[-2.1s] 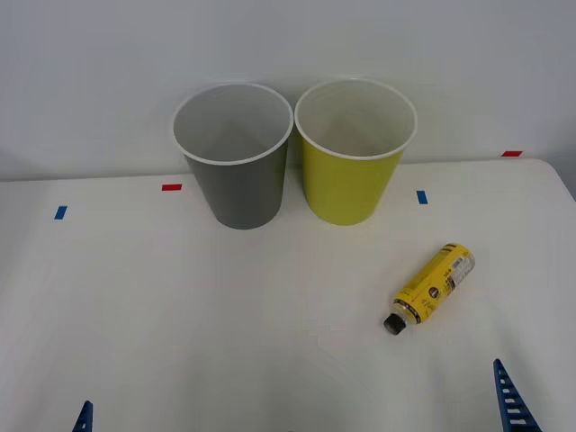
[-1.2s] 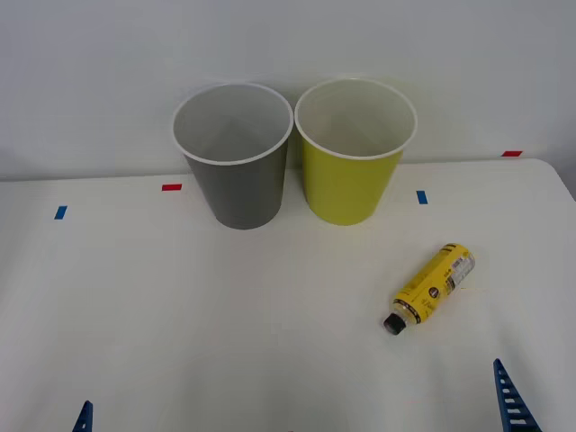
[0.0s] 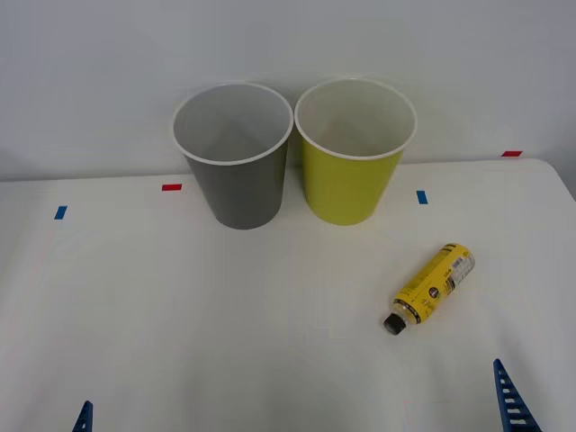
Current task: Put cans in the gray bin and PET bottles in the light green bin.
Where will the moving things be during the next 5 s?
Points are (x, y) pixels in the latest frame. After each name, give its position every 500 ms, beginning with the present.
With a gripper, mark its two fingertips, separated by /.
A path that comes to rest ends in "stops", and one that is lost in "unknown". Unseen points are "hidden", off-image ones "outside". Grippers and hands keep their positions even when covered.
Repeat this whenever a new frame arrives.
robot's right gripper: (502, 366)/outside (502, 366)/outside (498, 374)/outside (506, 359)/outside (502, 327)/(568, 334) (490, 298)/(543, 318) (485, 259)/(529, 299) (471, 254)/(513, 300) (448, 257)/(491, 303) (431, 249)/(471, 294) (422, 251)/(465, 292)

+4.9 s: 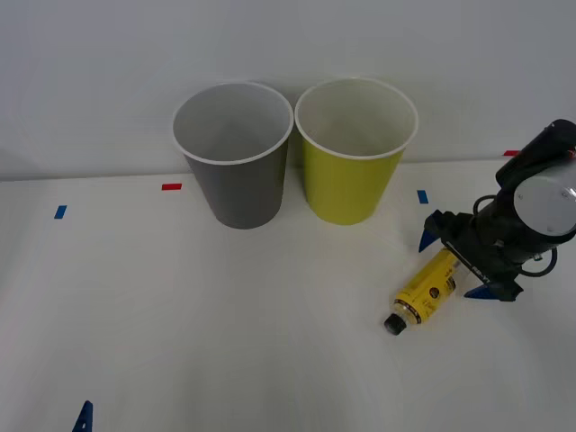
yellow-labeled PET bottle with black cap: (432, 287) (432, 287) (432, 287) (432, 287) (432, 287) (433, 286) (434, 282) (445, 275) (460, 254) (484, 216) (501, 170)
robot's right gripper: (424, 250)/(466, 291) (431, 253)/(477, 290) (413, 258)/(458, 294) (423, 258)/(470, 289) (416, 258)/(463, 289) (429, 266)/(449, 279) (436, 269)/(443, 273) (438, 250)/(445, 253) (453, 227)/(460, 229) (474, 182)/(483, 182) (497, 148)/(507, 147)

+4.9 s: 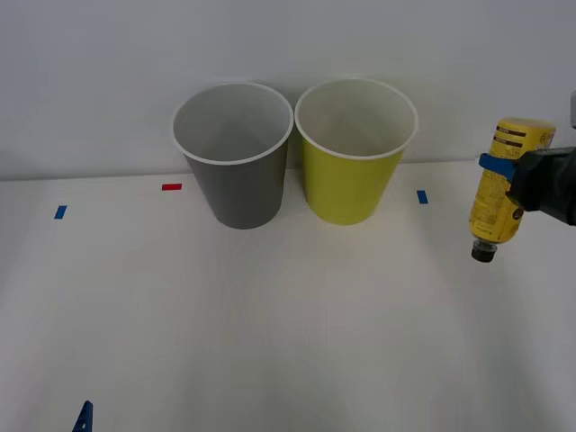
yellow-labeled PET bottle with black cap: (507, 184) (484, 133) (462, 82) (438, 46) (410, 42) (380, 68) (367, 149) (362, 168) stops
robot's right gripper: (494, 153)/(504, 152) (510, 105)/(521, 103) (497, 25)/(510, 22) outside outside outside (348, 1)/outside (411, 42)/(483, 27) (486, 101)/(564, 96) (505, 175)/outside (506, 262)/outside

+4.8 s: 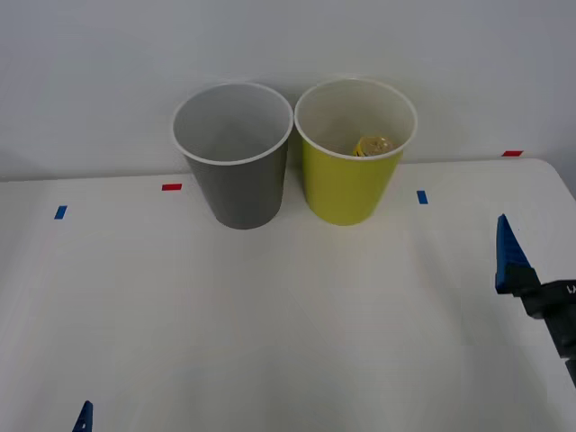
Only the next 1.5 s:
robot's right gripper: (506, 222)/outside (498, 301)/outside (491, 350)/(574, 337) (491, 356)/(574, 342)

